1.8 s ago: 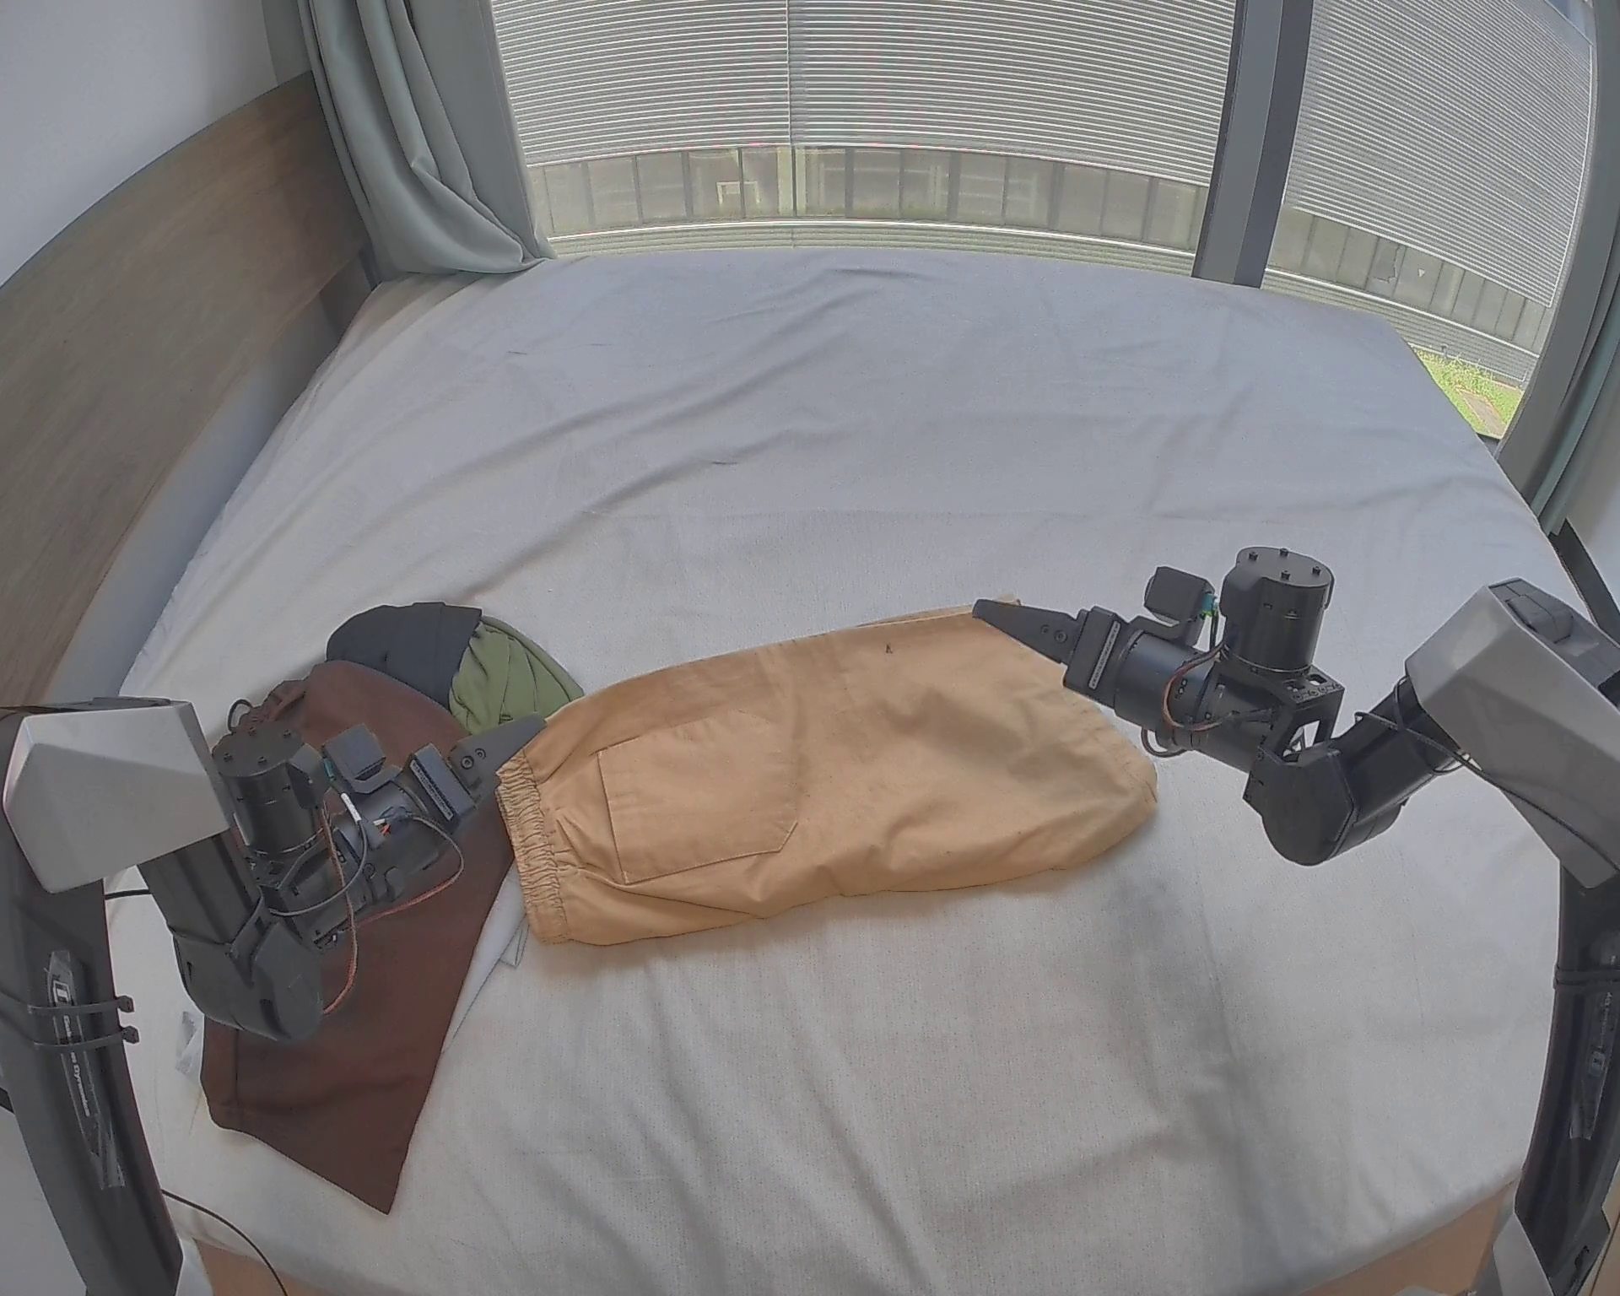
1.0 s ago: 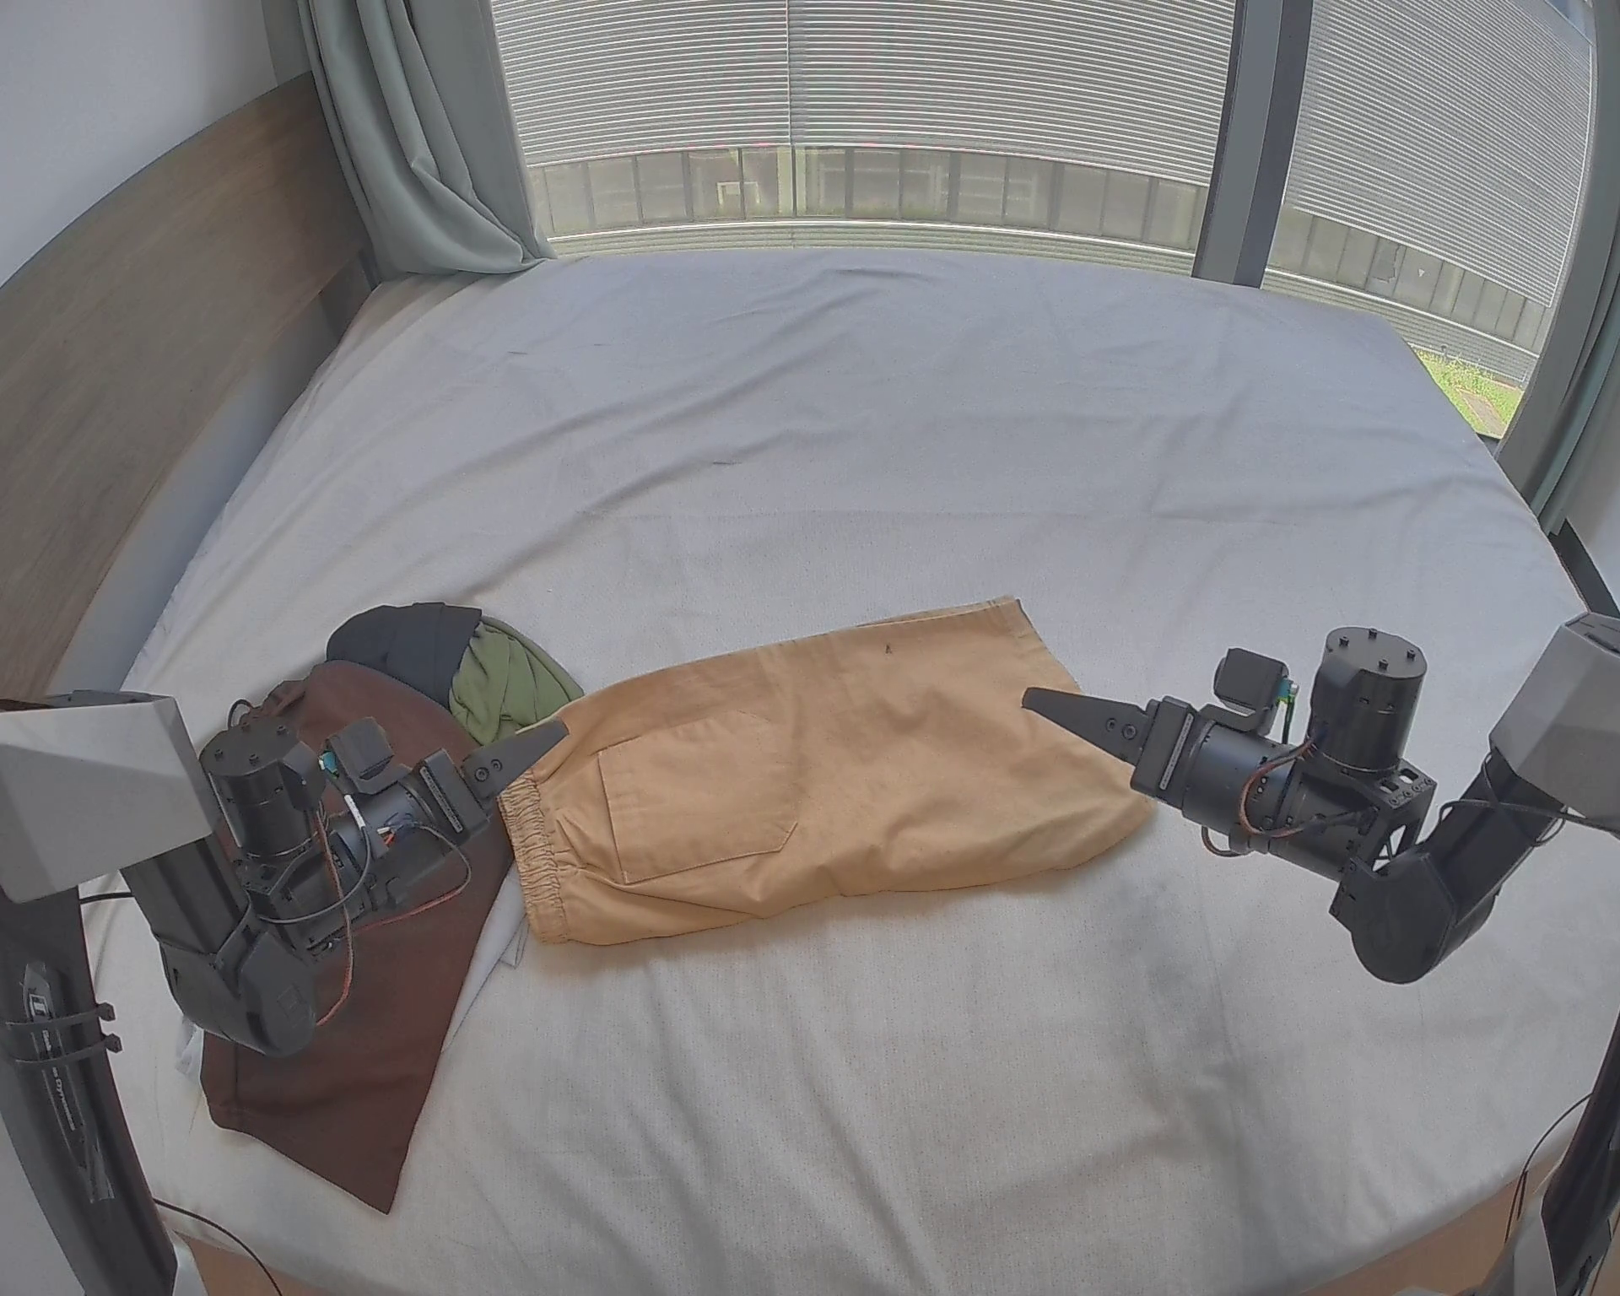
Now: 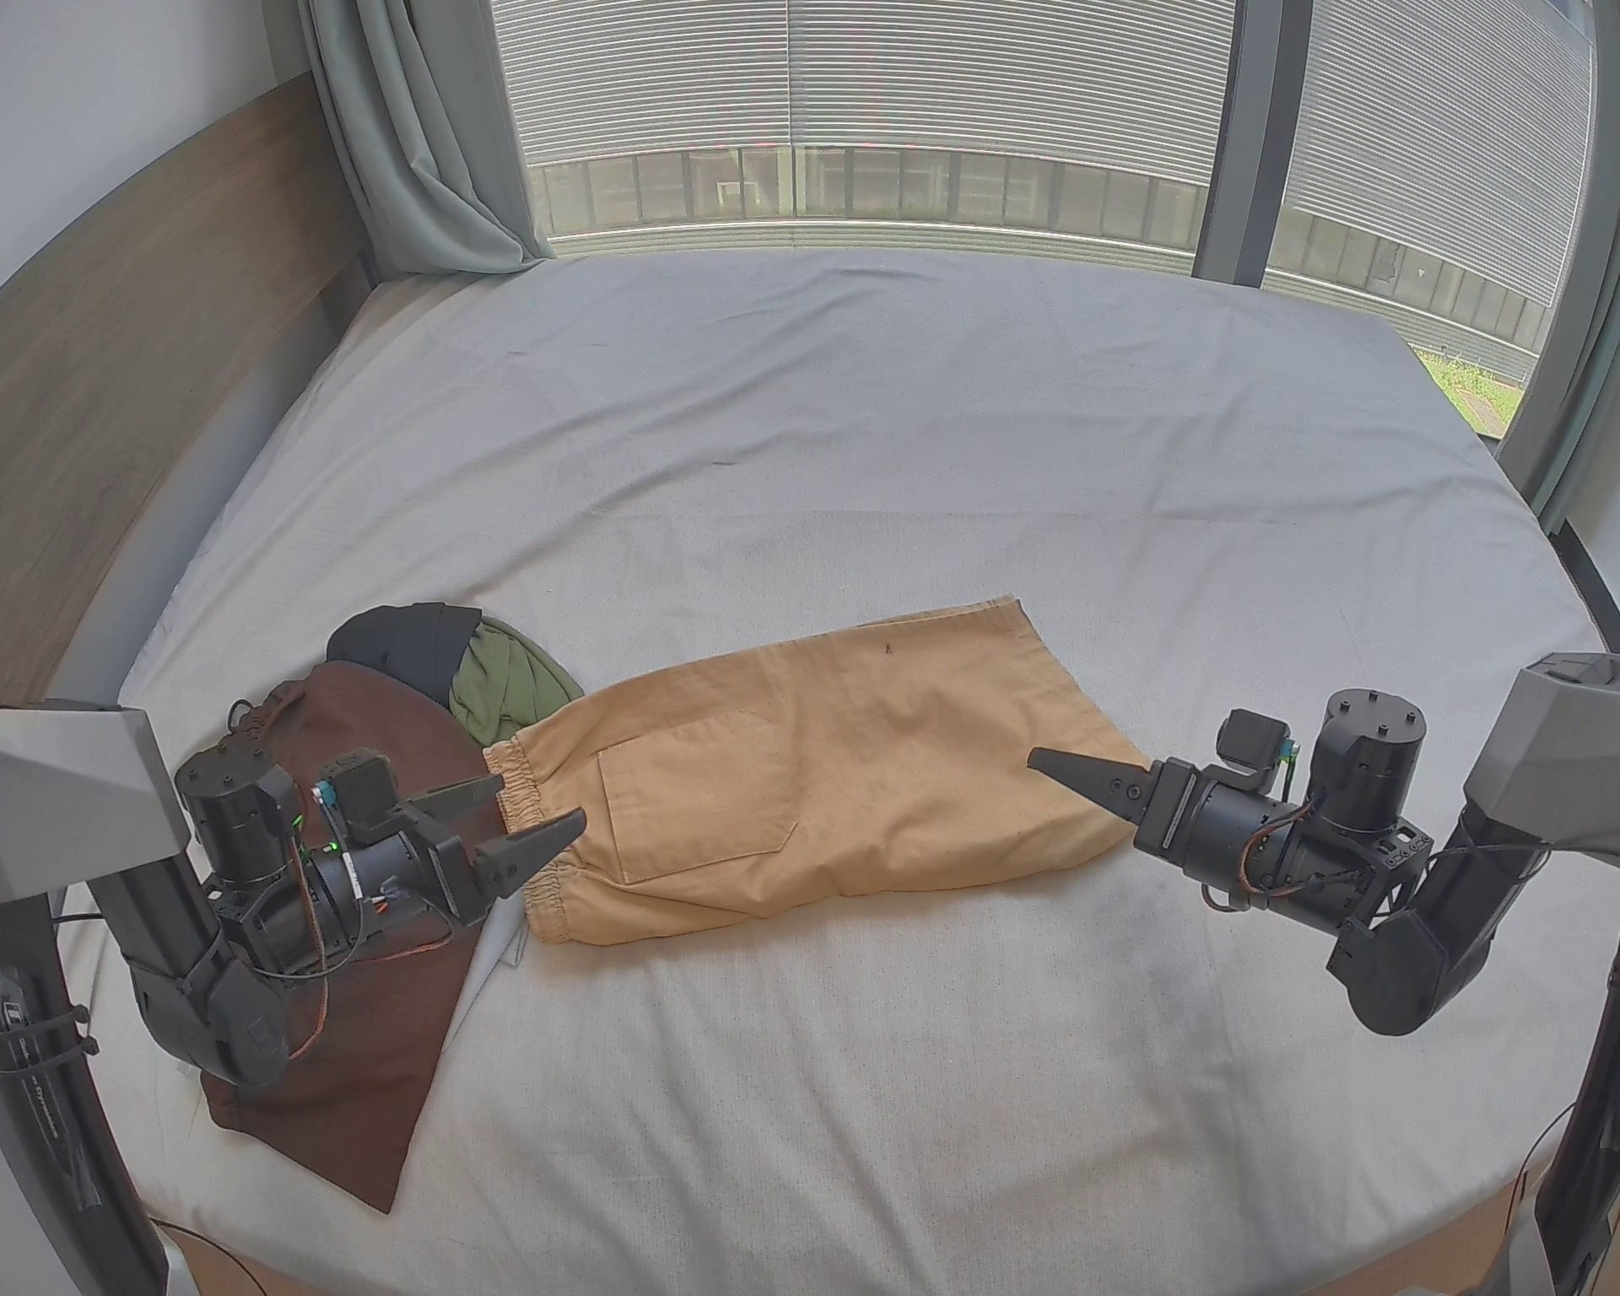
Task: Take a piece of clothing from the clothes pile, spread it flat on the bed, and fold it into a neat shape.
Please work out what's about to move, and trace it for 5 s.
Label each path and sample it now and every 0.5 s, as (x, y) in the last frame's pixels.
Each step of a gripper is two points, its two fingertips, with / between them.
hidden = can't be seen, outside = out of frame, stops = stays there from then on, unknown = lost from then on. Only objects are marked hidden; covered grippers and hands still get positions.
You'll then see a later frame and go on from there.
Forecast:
tan shorts: (825, 775) (825, 775) (825, 775) (825, 775) (825, 775) (825, 775) (825, 775) (834, 785) (856, 819) (885, 870) (902, 898)
robot's left gripper: (502, 785)/(580, 821) (500, 802)/(576, 847) (500, 803)/(576, 847) (501, 805)/(577, 849) (506, 812)/(582, 855) (507, 813)/(582, 856) (511, 819)/(586, 863) (518, 827)/(591, 864) (520, 818)/(586, 858) stops
robot's right gripper: (1035, 753)/(1090, 784) (1020, 790)/(1077, 818) (1004, 833)/(1062, 860) (991, 844)/(1050, 873) (975, 834)/(1028, 865) (945, 821)/(995, 857) (955, 825)/(981, 844) (980, 844)/(984, 846) (1006, 884)/(1010, 887) (1043, 968)/(1047, 970) (1064, 1012)/(1068, 1013)

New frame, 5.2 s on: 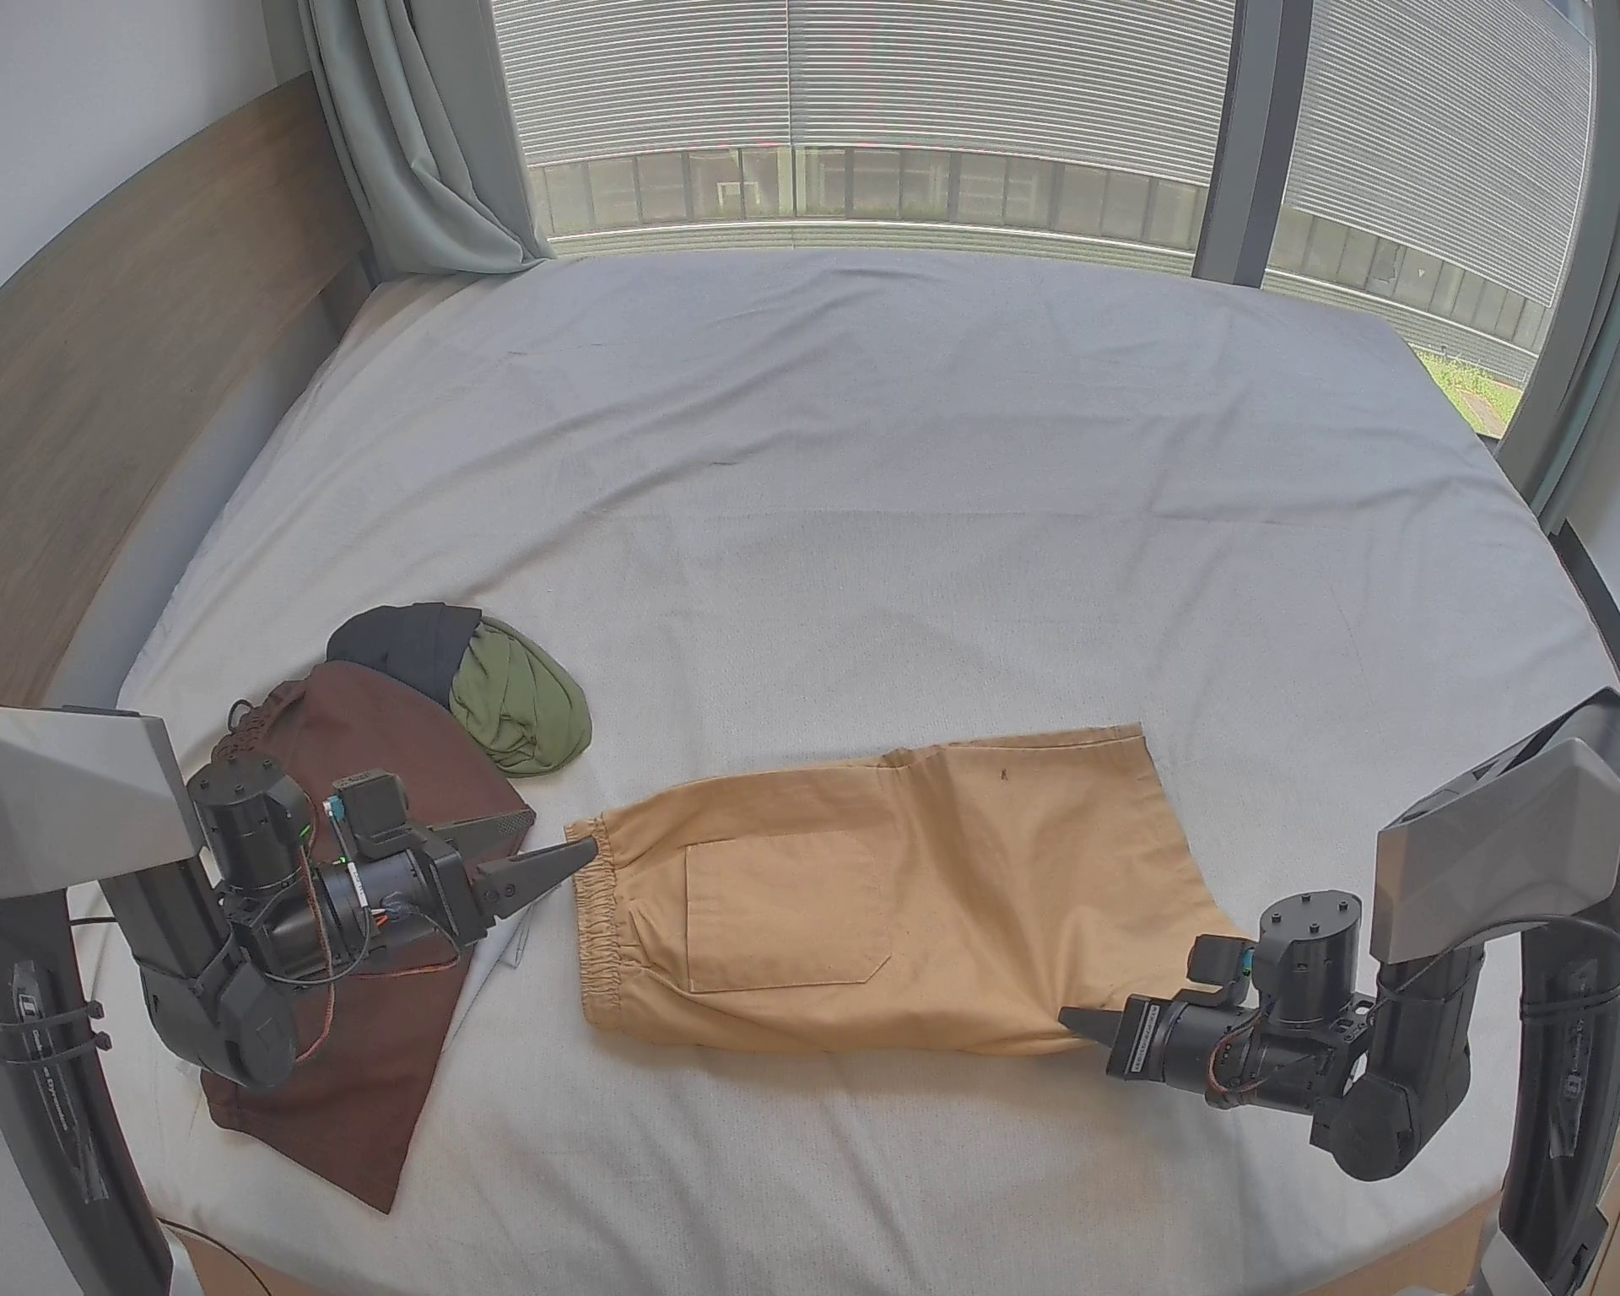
robot's left gripper: (532, 819)/(593, 849) (533, 819)/(594, 848) (531, 818)/(592, 847) (531, 819)/(590, 848) (535, 830)/(593, 860) (543, 859)/(598, 886) (559, 900)/(614, 922) (573, 930)/(628, 943) (594, 949)/(651, 951) (613, 949)/(678, 930) (627, 937)/(690, 905)
robot's right gripper: (1063, 1012)/(1070, 1013) (1026, 1054)/(1106, 1052) (1020, 1088)/(1093, 1068) (1033, 1026)/(1101, 1007) (1042, 987)/(1109, 973) (1040, 991)/(1107, 977) (1034, 1000)/(1102, 985) stops

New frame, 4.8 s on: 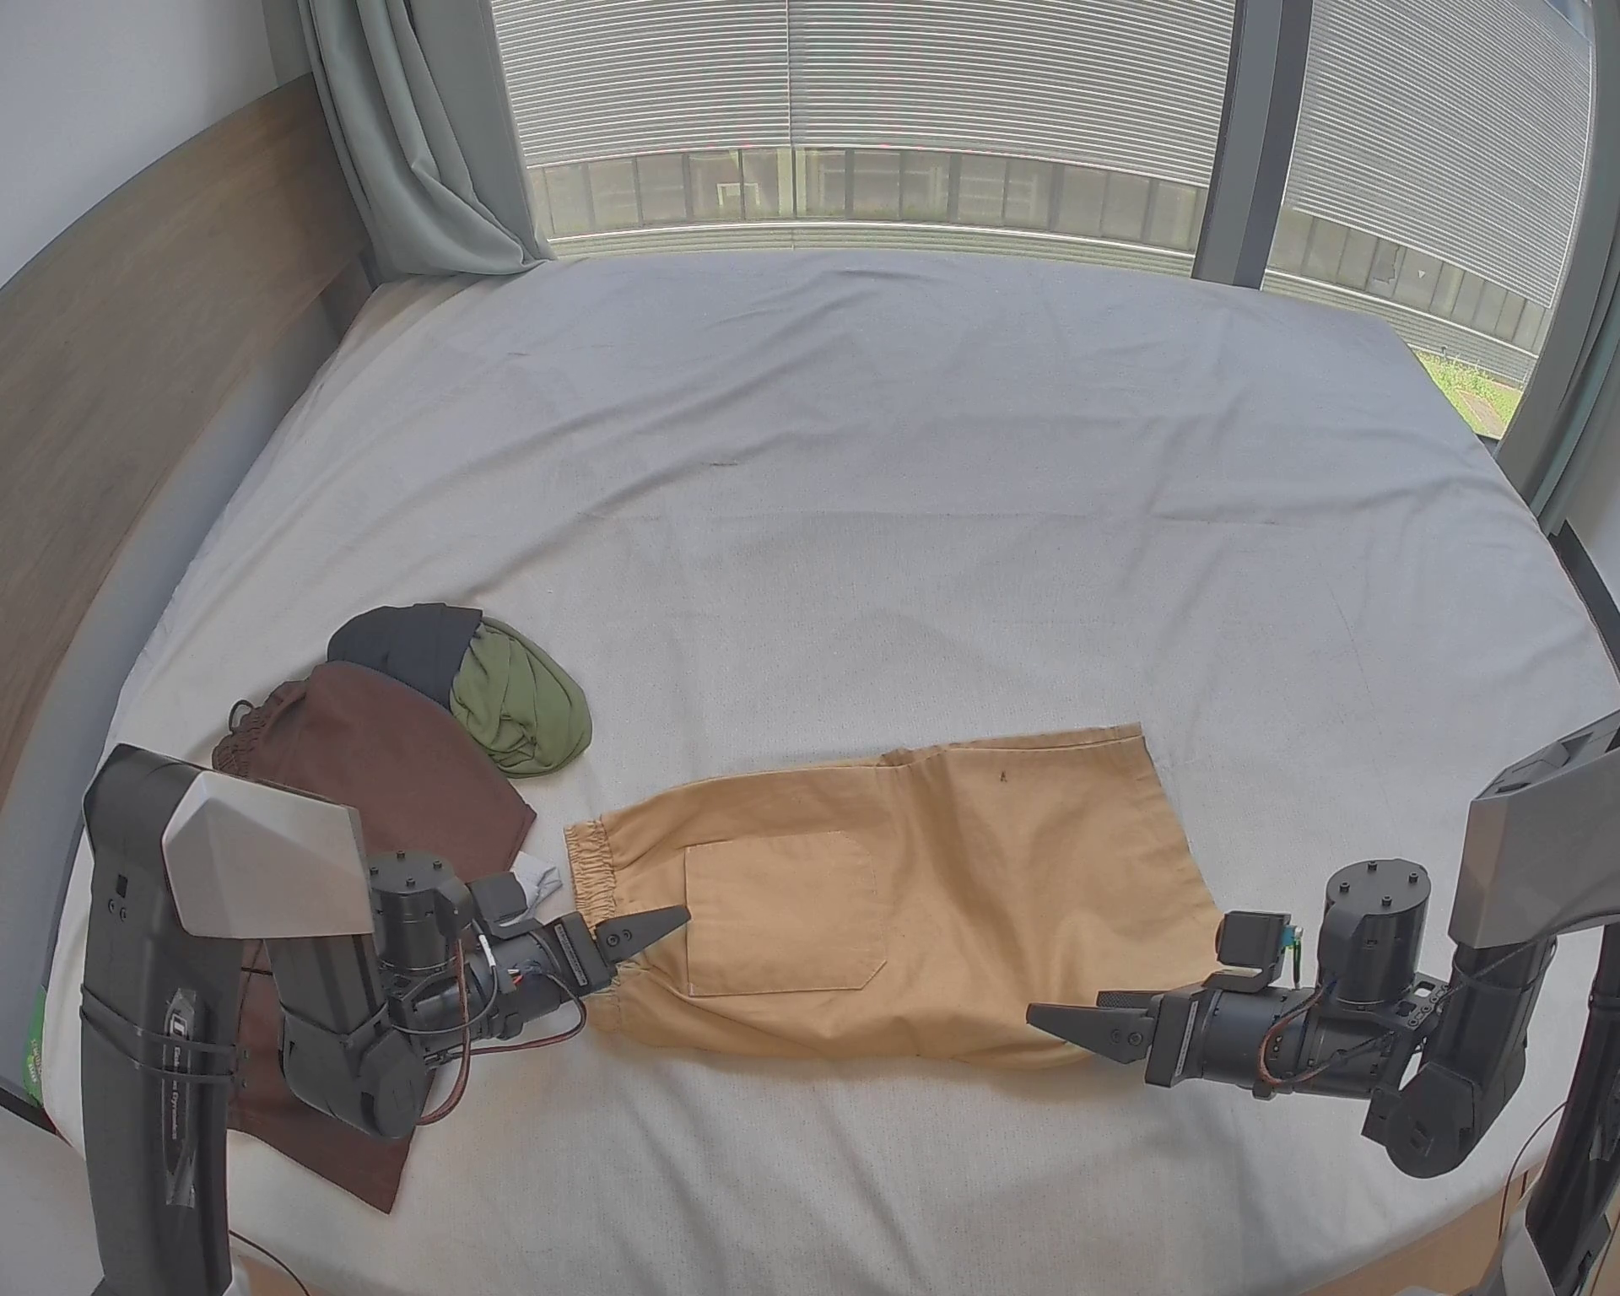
tan shorts: (906, 909) (906, 907) (902, 905) (887, 902) (868, 900) (847, 899) (818, 899) (804, 899) (813, 899) (827, 900) (841, 900)
robot's left gripper: (623, 948)/(687, 920) (633, 929)/(691, 900) (647, 908)/(654, 904) (633, 896)/(639, 891) (596, 876)/(602, 871) (580, 873)/(585, 868) (541, 862)/(545, 858) (521, 859)/(525, 854) (557, 852)/(562, 848) (590, 848)/(595, 844) (626, 835)/(631, 833)

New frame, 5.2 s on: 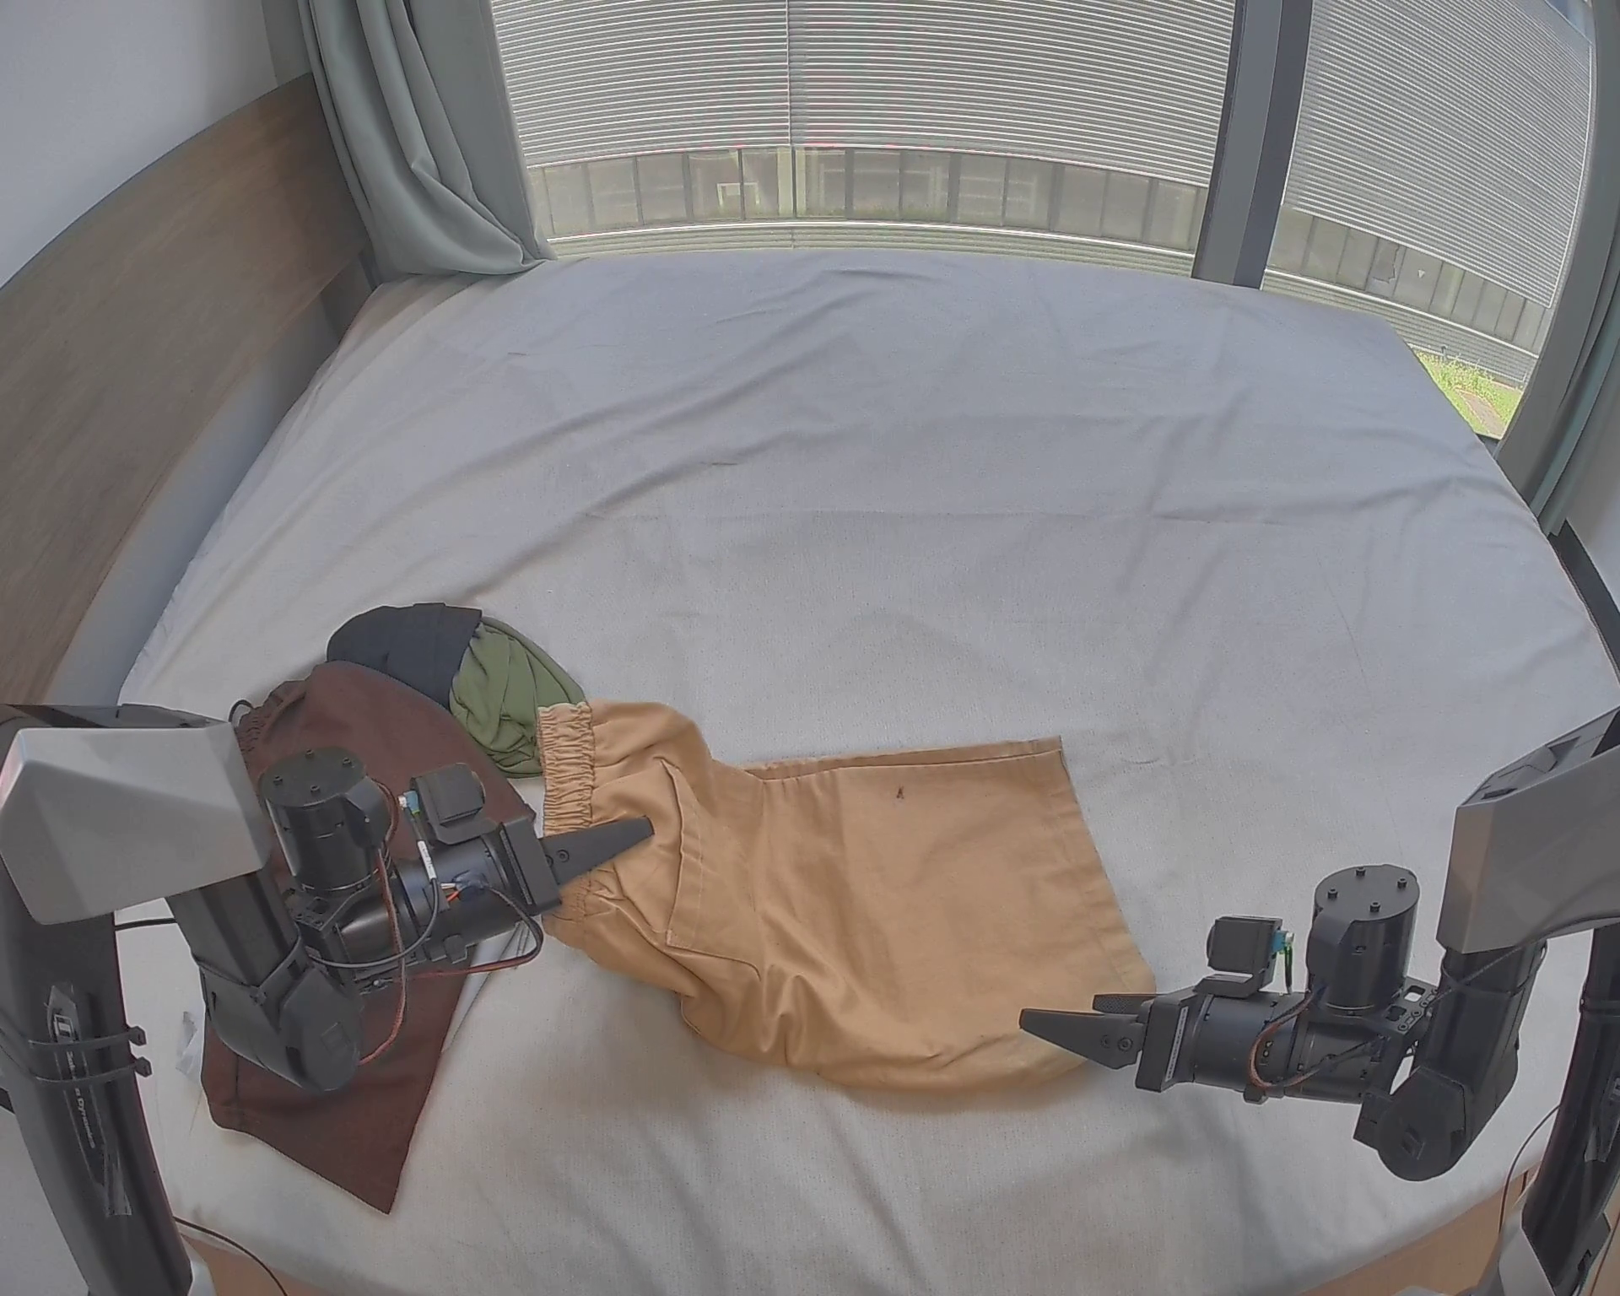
tan shorts: (845, 899) (876, 894) (904, 891) (930, 889) (946, 900) (954, 911) (962, 917) stops
robot's left gripper: (643, 832)/(649, 829) (712, 822)/(719, 818) (788, 834)/(795, 830) (865, 821)/(871, 817) (939, 848)/(947, 843) (970, 884)/(977, 880) (938, 874)/(1003, 837) (893, 846)/(958, 811) (816, 837)/(876, 804) (779, 845)/(833, 814) (754, 831)/(809, 805)
robot's right gripper: (1025, 1012)/(1096, 996) (1024, 1004)/(1095, 987) (1027, 972)/(1096, 957) (1031, 937)/(1102, 925) (1039, 903)/(1111, 895) (1037, 897)/(1109, 889) (1038, 897)/(1110, 889) (1028, 913)/(1101, 904) (1015, 998)/(1092, 986) (1016, 1021)/(1096, 1006) (1030, 857)/(1104, 864)

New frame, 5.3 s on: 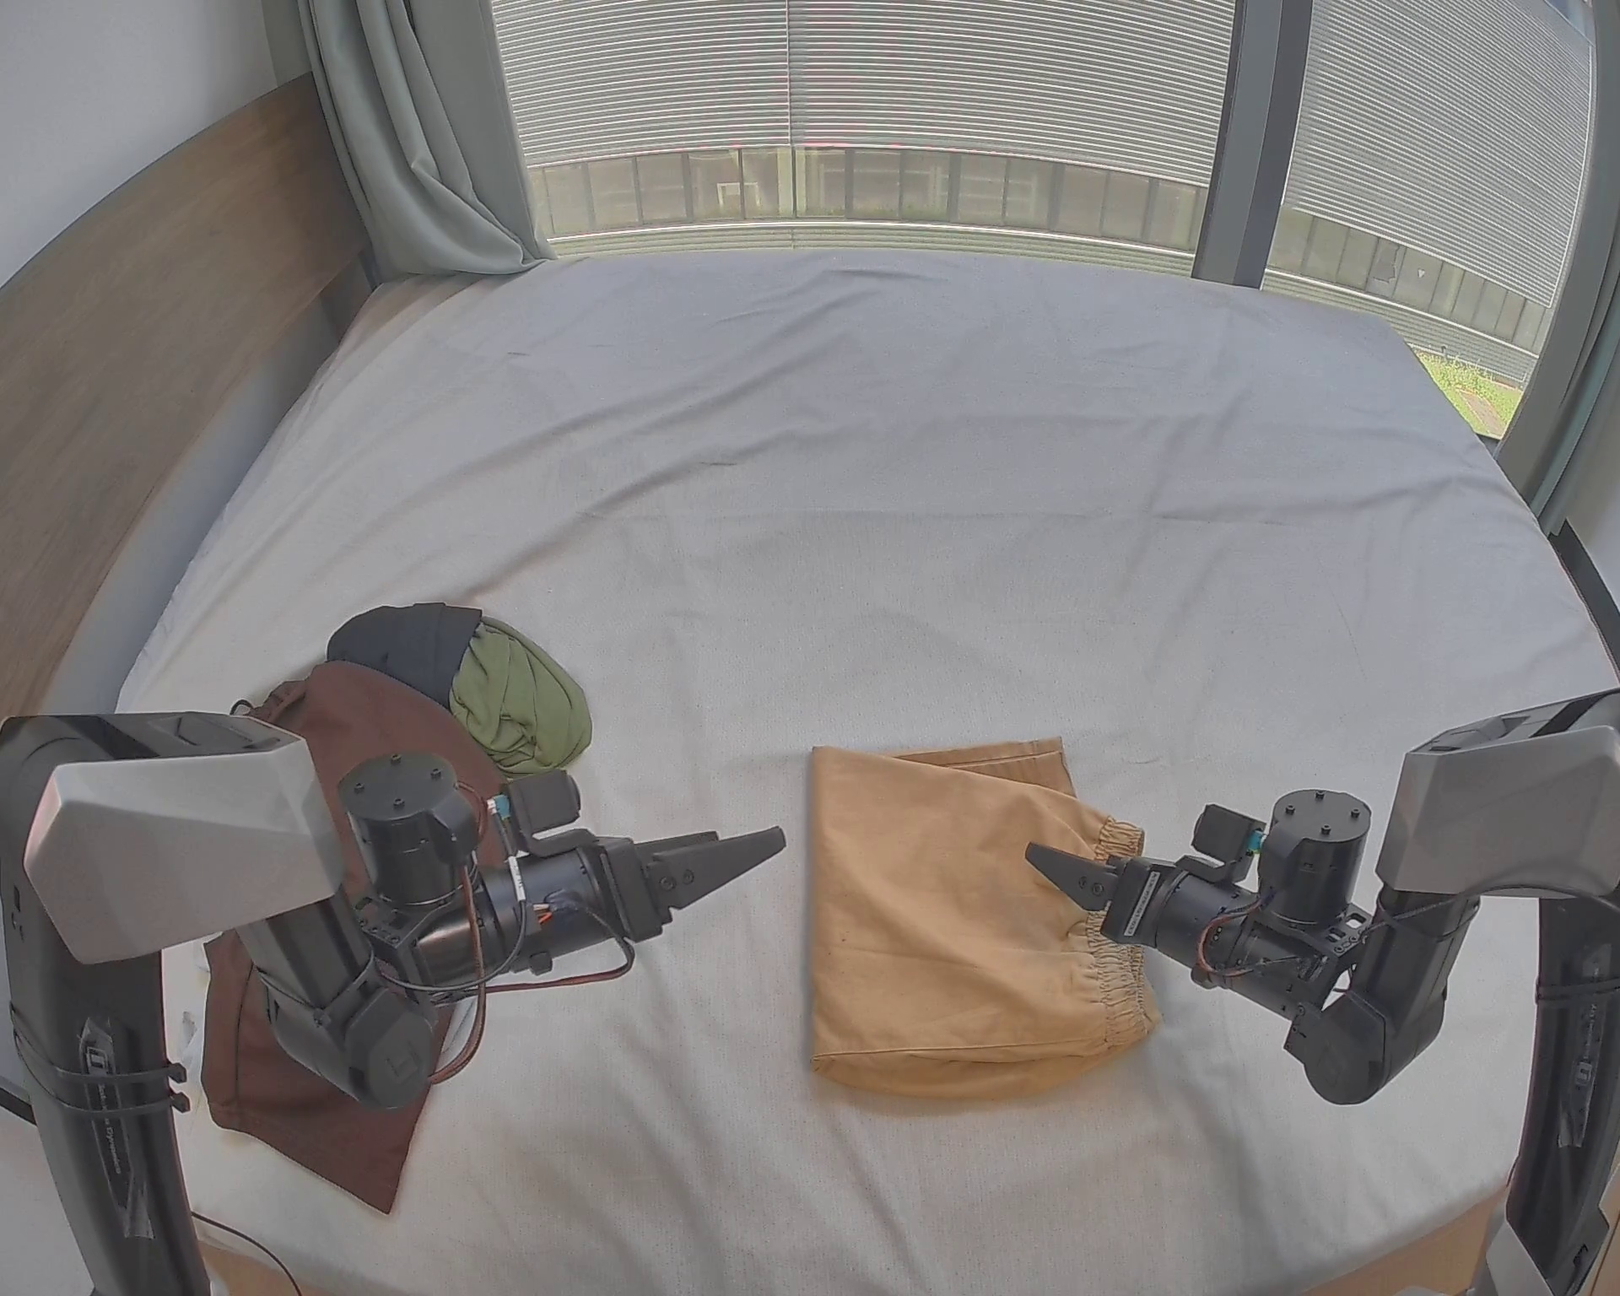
robot's left gripper: (714, 840)/(778, 842) (666, 847)/(728, 859) (624, 821)/(698, 892) (606, 801)/(664, 922) (597, 793)/(655, 914) (600, 799)/(659, 920) (605, 807)/(663, 928) stops
robot's right gripper: (1033, 845)/(1110, 858) (1029, 870)/(1106, 883) (1036, 871)/(1115, 881) (1057, 946)/(1136, 942) (1072, 995)/(1154, 983) (1081, 1005)/(1162, 1000) (1029, 1000)/(1107, 1008) (995, 968)/(1072, 983) (1028, 977)/(1045, 980) (1030, 965)/(1047, 969) (1029, 942)/(1046, 945)

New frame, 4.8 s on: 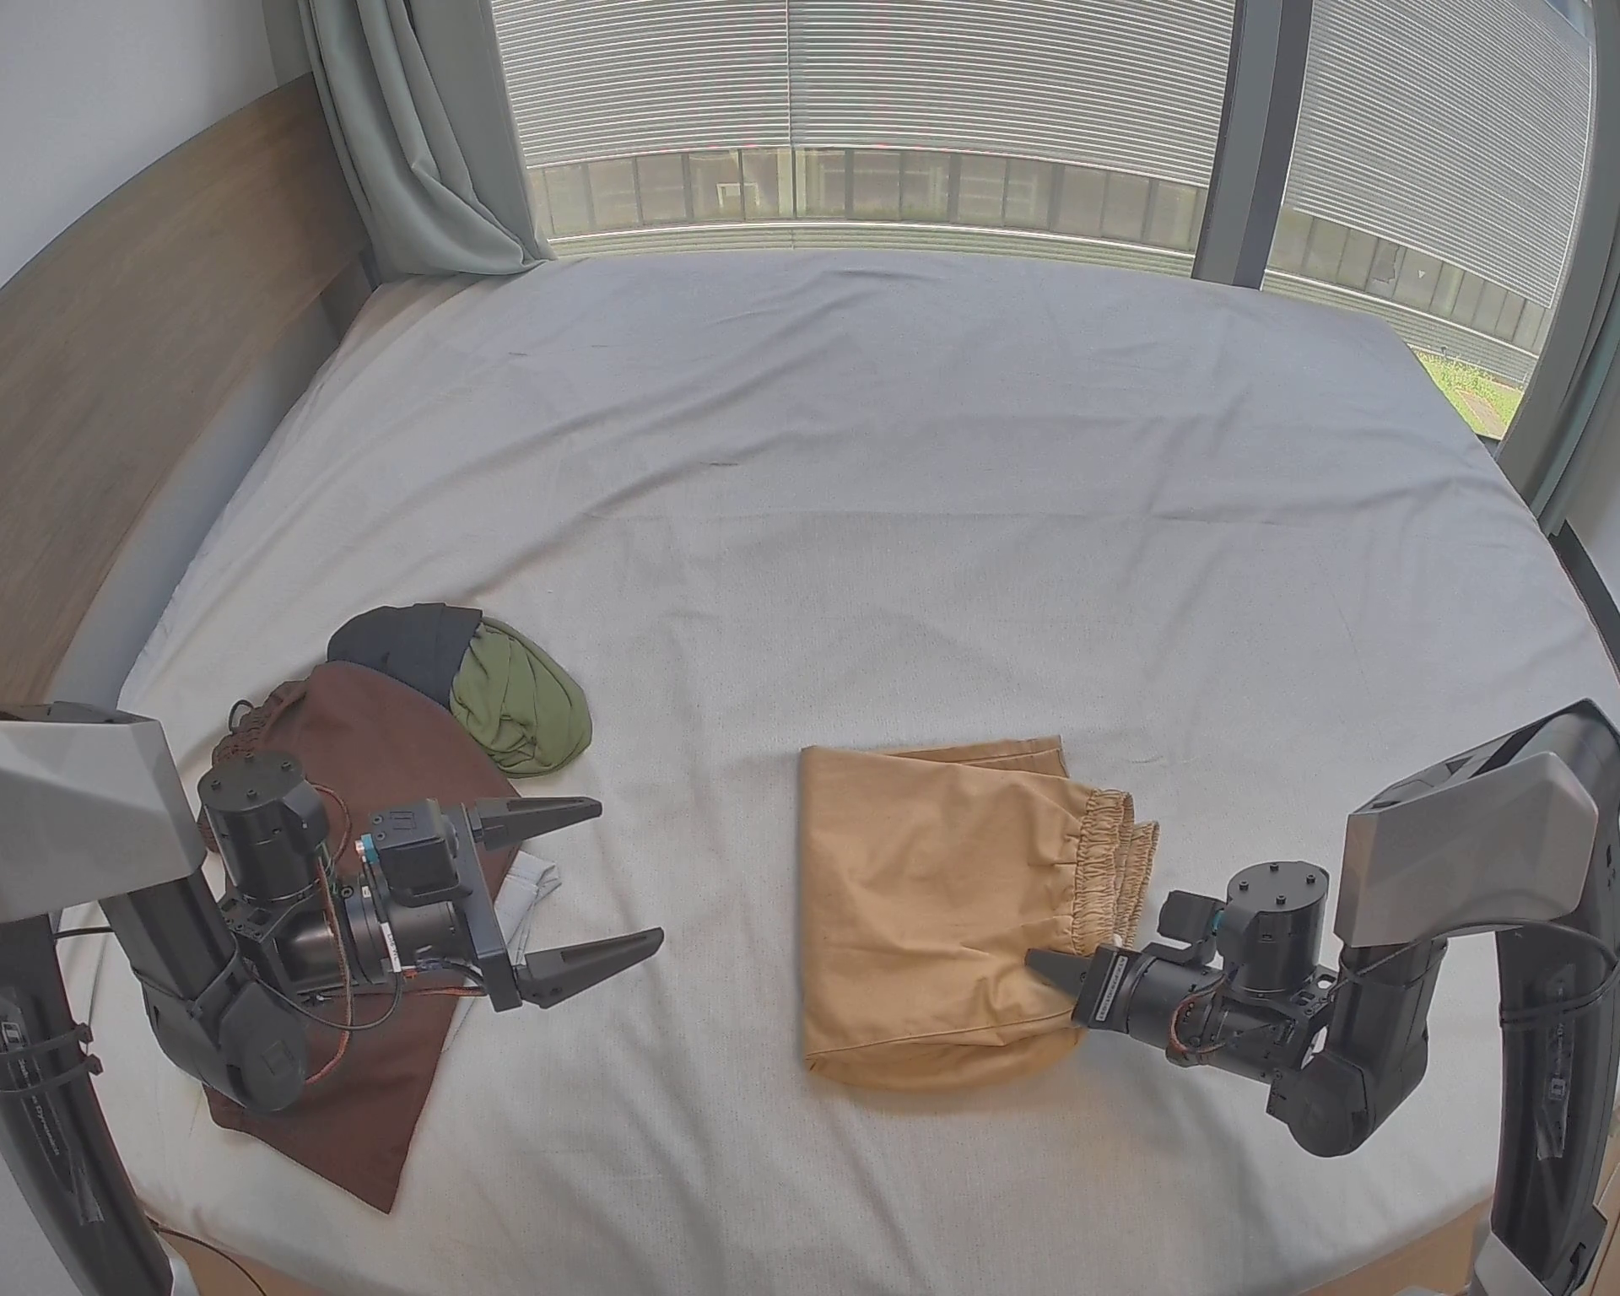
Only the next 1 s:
robot's right gripper: (1031, 950)/(1048, 954) (1020, 926)/(1037, 928) (1011, 899)/(1028, 902)

